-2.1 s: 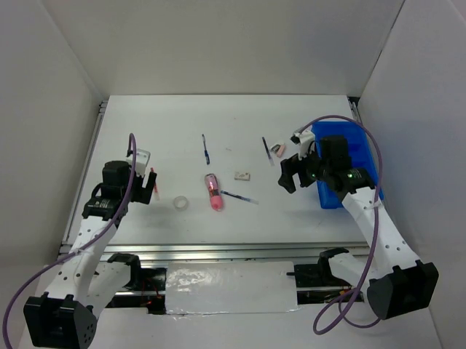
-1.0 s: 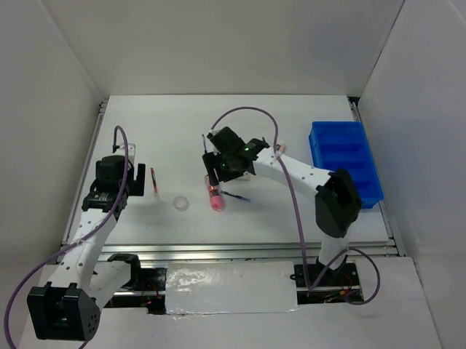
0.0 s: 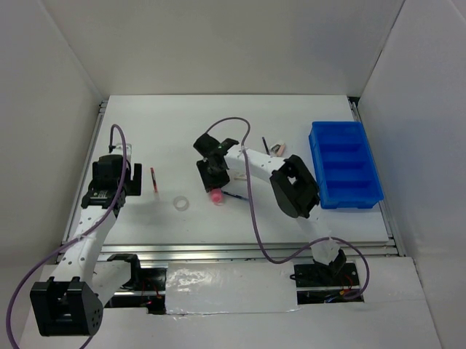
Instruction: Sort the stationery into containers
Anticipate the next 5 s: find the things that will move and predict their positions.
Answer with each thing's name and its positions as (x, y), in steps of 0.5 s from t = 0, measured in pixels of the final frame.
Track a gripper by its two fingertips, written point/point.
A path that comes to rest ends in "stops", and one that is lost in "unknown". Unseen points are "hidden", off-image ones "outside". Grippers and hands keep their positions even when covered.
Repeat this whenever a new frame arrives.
pink-capped tube: (215, 186) (308, 96) (347, 112) (343, 123) (341, 127) (332, 134) (332, 138) stops
robot's left gripper: (105, 183)/(132, 184) (101, 183)/(128, 181) (100, 182)/(127, 177) (100, 184)/(126, 179) (100, 185)/(126, 180) (100, 185)/(126, 180) (107, 181)/(133, 180) (123, 181)/(148, 186) stops
robot's right gripper: (209, 190)/(218, 187) (299, 89)/(308, 96) (338, 108)/(341, 118) (335, 120)/(337, 129) (336, 125)/(338, 134) (332, 118)/(337, 138) (304, 100)/(318, 103) (244, 162)/(254, 151) (241, 177)/(248, 162) (242, 179)/(245, 169) (275, 161)/(278, 155)

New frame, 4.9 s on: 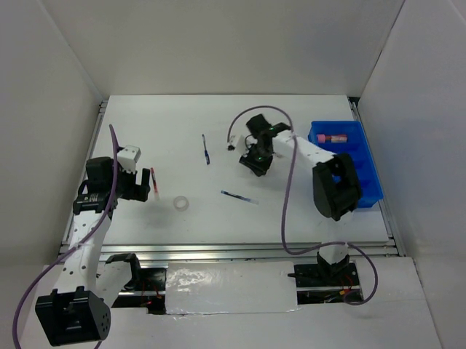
small white box: hidden hidden (335, 144) (329, 154) (328, 157) hidden hidden hidden hidden hidden hidden
robot's right gripper: (259, 174)/(261, 169) (335, 146)/(339, 142) (331, 146)/(336, 142) (328, 153)/(341, 143) (293, 132)/(296, 129) (272, 149)/(279, 146) (274, 153)/(282, 150) (275, 157)/(287, 157) (278, 152)/(285, 153) (282, 152)/(287, 151) (284, 152)/(287, 151)

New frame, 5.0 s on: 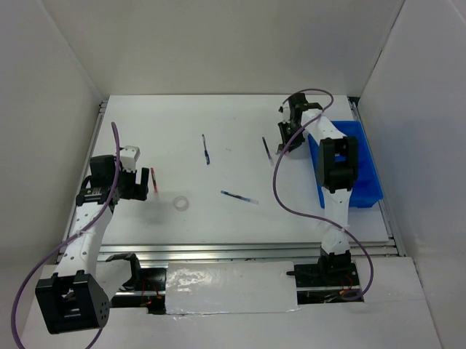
small pink stapler: (282, 149) (270, 132) (224, 144) (215, 151) (213, 153) (211, 169) (215, 177) (221, 174) (233, 167) (320, 148) (347, 138)
robot's left gripper: (123, 185)/(147, 189) (137, 160)/(159, 166) (192, 145)/(200, 151) (207, 148)/(214, 154) (211, 150)/(215, 152) (207, 163)/(209, 167) (214, 172)/(213, 179) (217, 175)/(216, 182) (214, 166)/(216, 178) (193, 165)/(202, 175) (191, 166)/(200, 178)
robot's right gripper: (285, 152)/(287, 151) (276, 133)/(278, 131) (234, 146)/(236, 143) (223, 155)/(225, 152) (221, 157)/(223, 154) (231, 153)/(239, 139) (224, 181)/(224, 164) (219, 186)/(219, 171) (228, 170)/(229, 166) (326, 142)/(329, 138) (351, 138)/(354, 133)

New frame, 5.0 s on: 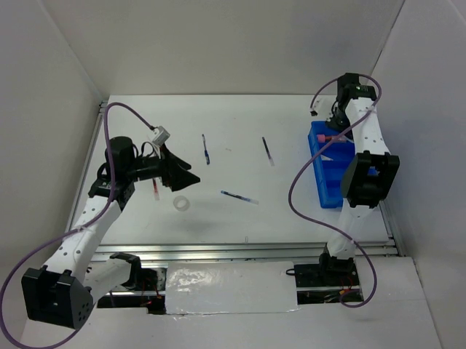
small pink stapler: (347, 137) hidden hidden hidden hidden (327, 153) (327, 153) (327, 153) hidden (327, 153) (327, 153)
clear tape roll: (181, 203) (181, 203) (181, 203) (181, 203) (181, 203) (181, 203) (181, 203) (181, 203) (183, 198) (199, 168) (199, 170)
robot's left gripper: (191, 166)/(200, 178) (188, 166)/(197, 176) (185, 165)/(193, 174) (184, 164)/(192, 174) (184, 163)/(192, 173) (181, 163)/(189, 172) (164, 180)/(174, 184) (170, 195)/(179, 201) (179, 195)/(180, 196) (196, 165)/(197, 165) (197, 167)/(198, 168)
robot's right gripper: (351, 137)/(353, 133) (335, 134)/(336, 129) (335, 143)/(336, 138) (332, 147)/(334, 143) (333, 148)/(336, 144) (330, 149)/(336, 141) (300, 135)/(305, 130) (276, 159)/(281, 157) (254, 174)/(261, 171) (211, 169)/(220, 167) (199, 172)/(207, 170)

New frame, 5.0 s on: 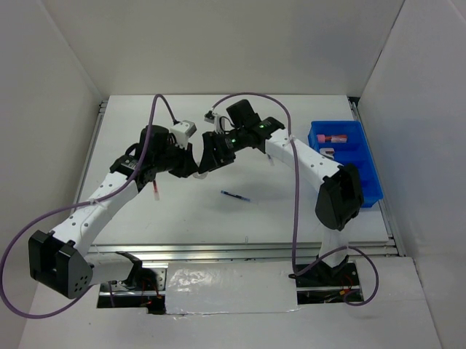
clear tape roll: (199, 170) (236, 166) (316, 156) (340, 162) (339, 169) (344, 175) (344, 175) (344, 175) (344, 175) (344, 175) hidden
blue pen with clear cap: (240, 197) (240, 197) (240, 197) (240, 197) (240, 197) (240, 197) (240, 197) (240, 195) (232, 180) (225, 154) (228, 155)
robot's left gripper: (197, 167)/(198, 168) (183, 160)/(204, 168) (176, 156)/(197, 166) (179, 158)/(199, 167) (177, 158)/(197, 166) (212, 175)/(217, 188) (236, 183)/(236, 196) (237, 190)/(236, 196) (224, 197)/(224, 198) (222, 155)/(223, 155) (227, 159)/(228, 159)
robot's right gripper: (199, 172)/(207, 170) (208, 169)/(210, 168) (314, 148)/(318, 146) (339, 163)/(343, 162) (336, 169)/(345, 165) (323, 156)/(333, 152) (311, 150)/(320, 148) (312, 151)/(321, 150) (308, 144)/(316, 144) (261, 133)/(269, 134) (239, 139)/(246, 144)

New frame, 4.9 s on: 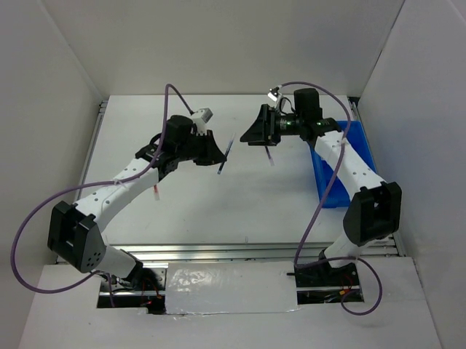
blue pen with clear cap: (226, 154) (230, 156) (259, 143) (319, 167) hidden hidden hidden (344, 195) stops
robot's left gripper: (225, 158)/(226, 158) (230, 160)/(231, 160) (217, 159)/(235, 161) (196, 155)/(214, 158) (195, 154)/(214, 158) (193, 154)/(211, 158) (191, 152)/(210, 157) (191, 152)/(210, 156) (181, 149)/(201, 151) (177, 151)/(196, 152) (177, 153)/(196, 153)
robot's right gripper: (241, 139)/(248, 142) (234, 143)/(237, 146) (243, 139)/(243, 139) (325, 159)/(325, 159) (344, 178)/(344, 178) (342, 179)/(342, 179) (340, 183)/(341, 177) (312, 123)/(314, 119) (265, 151)/(269, 149) (261, 152)/(267, 150) (264, 155)/(270, 153)

